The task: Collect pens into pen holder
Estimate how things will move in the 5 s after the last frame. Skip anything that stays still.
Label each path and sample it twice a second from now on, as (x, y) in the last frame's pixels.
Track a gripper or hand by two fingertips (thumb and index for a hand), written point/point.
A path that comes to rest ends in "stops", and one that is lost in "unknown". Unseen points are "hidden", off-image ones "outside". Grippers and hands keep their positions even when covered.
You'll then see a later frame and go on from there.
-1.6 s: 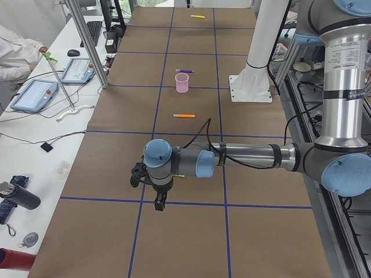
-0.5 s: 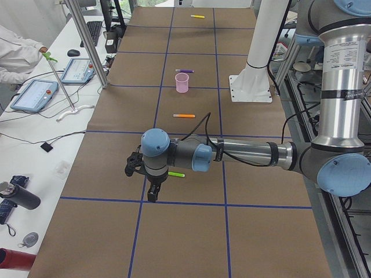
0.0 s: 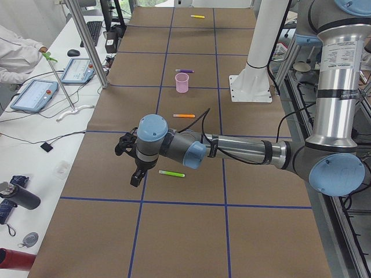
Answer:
robot's left gripper: (137, 183)/(149, 166) (133, 177)/(145, 161) (131, 174)/(145, 158) stops
robot's right gripper: (180, 6)/(177, 1) (187, 10)/(184, 4) (190, 13)/(189, 8) (192, 16)/(192, 12) (193, 17)/(194, 13) (193, 17)/(194, 13) (193, 18)/(193, 15) stops

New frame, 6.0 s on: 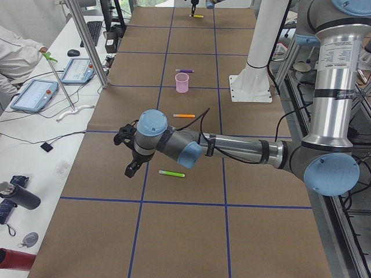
yellow pen: (197, 16) (187, 15) (177, 14) (168, 14) (170, 34) (173, 53) (178, 65) (178, 74) (179, 80) stops
human hand on the left: outside outside outside (35, 56)/(38, 60) (37, 59)/(40, 63) (39, 61)/(42, 65) stops
robot's left gripper: (132, 175)/(145, 159) (131, 174)/(145, 158) (129, 171)/(144, 156) (131, 164)/(146, 151) (132, 159)/(147, 146) (132, 157)/(147, 145) (133, 157)/(147, 145) (133, 157)/(147, 145) (133, 157)/(147, 145) (137, 158)/(149, 144) (148, 165)/(155, 150)
robot's right gripper: (193, 19)/(193, 18) (181, 13)/(181, 12) (169, 10)/(168, 9) (164, 15)/(163, 14) (162, 29)/(161, 29) (169, 52)/(168, 51) (175, 63)/(174, 62) (176, 69)/(175, 68) (178, 70)/(175, 66) (176, 67)/(172, 61) (164, 57)/(162, 51)

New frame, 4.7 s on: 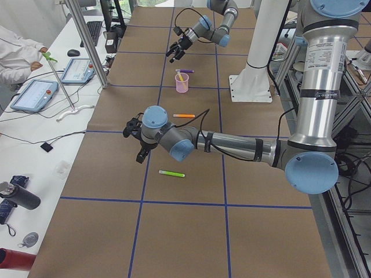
green pen: (172, 173) (172, 173) (172, 173) (172, 173) (172, 173) (172, 173) (172, 173) (168, 161) (164, 146) (161, 129) (162, 99)
robot's left gripper: (142, 160)/(151, 145) (154, 169)/(160, 154) (161, 175)/(166, 161) (163, 178)/(168, 166) (164, 179)/(168, 170) (164, 178)/(168, 170) (165, 176)/(167, 170) (165, 174)/(167, 171) (162, 163)/(164, 160) (154, 127)/(155, 125) (154, 94)/(156, 92)
robot's right gripper: (170, 63)/(166, 58) (162, 49)/(160, 44) (160, 33)/(160, 29) (162, 29)/(161, 25) stops

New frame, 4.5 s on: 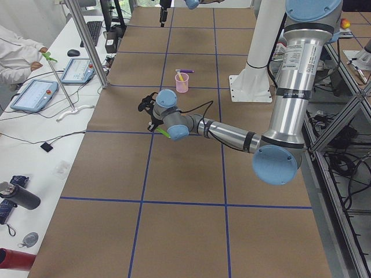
green pen: (161, 131) (162, 101) (177, 80) (180, 77) (180, 78) (181, 81) hidden hidden hidden hidden hidden
robot's left gripper: (154, 129)/(156, 127) (154, 95)/(156, 93) (168, 68)/(171, 66) (173, 63)/(175, 62) (173, 64)/(176, 63) (171, 71)/(181, 65) (170, 79)/(181, 72) (163, 94)/(173, 85) (161, 108)/(168, 96) (162, 106)/(169, 94) (161, 105)/(168, 93)
robot's right gripper: (162, 29)/(161, 25) (163, 29)/(162, 25) (162, 29)/(161, 25) (162, 29)/(161, 25) (162, 30)/(161, 25) (163, 30)/(162, 26) (165, 35)/(165, 31) (170, 46)/(172, 41) (175, 57)/(177, 50) (179, 67)/(181, 61) (179, 74)/(181, 69)

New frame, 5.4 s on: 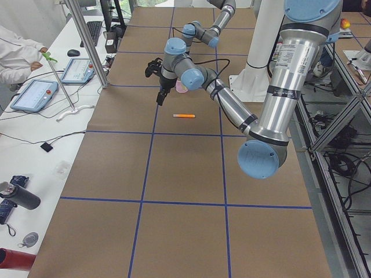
robot's left gripper: (160, 105)/(167, 93) (160, 106)/(167, 94) (160, 106)/(167, 94) (160, 107)/(167, 96) (160, 111)/(166, 99) (159, 112)/(165, 100) (159, 113)/(165, 101) (159, 113)/(166, 101) (169, 109)/(174, 97) (173, 110)/(176, 100) (175, 115)/(177, 106)
robot's right gripper: (179, 74)/(180, 71) (180, 74)/(180, 72) (180, 71)/(180, 70) (172, 59)/(173, 58) (166, 54)/(167, 54) (169, 61)/(170, 60) (171, 65)/(172, 64) (172, 66)/(176, 62) (168, 59)/(173, 54) (162, 45)/(165, 40) (162, 34)/(164, 29)

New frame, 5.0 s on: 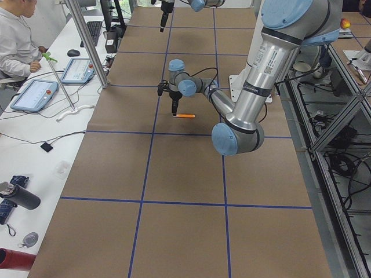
orange pen: (184, 116) (184, 116) (184, 116) (184, 115) (184, 114) (183, 103) (182, 87) (182, 73) (183, 70) (182, 75) (182, 79)
human hand on the left: (38, 62)/(40, 66) (31, 52)/(34, 56) (26, 43)/(28, 47) (31, 42)/(33, 46) (36, 40)/(38, 44) (38, 41)/(40, 45) (38, 43)/(41, 47) (39, 45)/(43, 49) (43, 46)/(46, 50) stops
robot's left gripper: (175, 115)/(177, 106) (177, 116)/(178, 109) (177, 117)/(178, 112) (176, 119)/(177, 114) (176, 117)/(177, 115) (175, 109)/(176, 108) (172, 85)/(173, 83) (172, 65)/(173, 63) (173, 61)/(175, 60) (174, 63)/(175, 61) (172, 65)/(181, 57)

